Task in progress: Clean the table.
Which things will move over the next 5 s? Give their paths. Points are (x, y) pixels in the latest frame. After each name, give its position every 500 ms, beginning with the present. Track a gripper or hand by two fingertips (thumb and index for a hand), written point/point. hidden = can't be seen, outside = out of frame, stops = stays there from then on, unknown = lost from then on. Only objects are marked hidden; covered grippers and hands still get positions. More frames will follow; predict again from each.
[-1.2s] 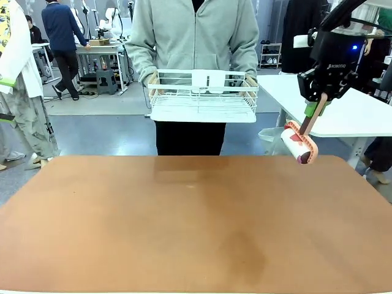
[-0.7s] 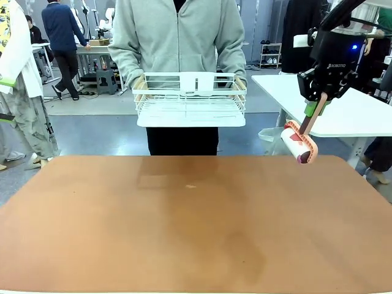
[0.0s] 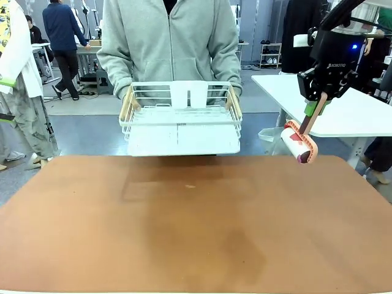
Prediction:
white wire dish rack: (181, 119) (190, 145) (193, 170) (193, 174) stops
pink lint roller: (302, 136) (302, 136) (302, 136) (302, 136) (302, 136) (302, 136) (302, 136) (302, 136) (302, 136) (301, 135) (296, 129)
hand on the left: (131, 92)/(136, 108) (136, 109)/(140, 125) (135, 134)/(134, 151) (134, 141)/(127, 153) (143, 139)/(136, 149) (153, 137)/(149, 146) (159, 135)/(157, 143) (159, 135)/(157, 143) (157, 135)/(154, 143) (154, 135)/(151, 144) (154, 136)/(152, 145)
hand on the right: (230, 92)/(227, 108) (247, 112)/(244, 128) (256, 137)/(260, 155) (253, 140)/(260, 154) (248, 139)/(253, 151) (243, 137)/(246, 148) (240, 137)/(242, 146) (240, 137)/(242, 146) (234, 137)/(236, 147) (226, 138)/(228, 147) (227, 136)/(228, 145)

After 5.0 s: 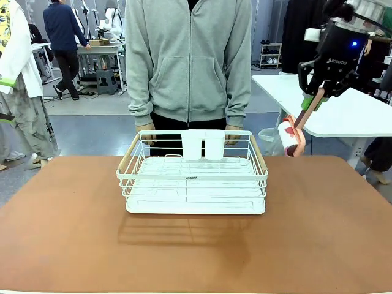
pink lint roller: (296, 129) (297, 123) (301, 123) (306, 141) (305, 157) (300, 167) (299, 171) (299, 173) (300, 175) (301, 180) (303, 186)
hand on the left: (154, 136)/(152, 145) (156, 136)/(154, 146) (157, 136)/(155, 146) (156, 136)/(154, 146) (154, 136)/(152, 146) (153, 136)/(150, 145) (153, 136)/(151, 146) (154, 136)/(152, 146) (158, 137)/(155, 146) (161, 137)/(159, 147) (163, 138)/(160, 147)
robot's right gripper: (314, 111)/(306, 110) (312, 103)/(305, 98) (314, 111)/(310, 106) (324, 134)/(321, 129) (316, 150)/(313, 145) (313, 159)/(311, 154) (311, 162)/(309, 157) (313, 168)/(307, 156) (318, 170)/(310, 152) (331, 168)/(318, 144) (336, 164)/(322, 140)

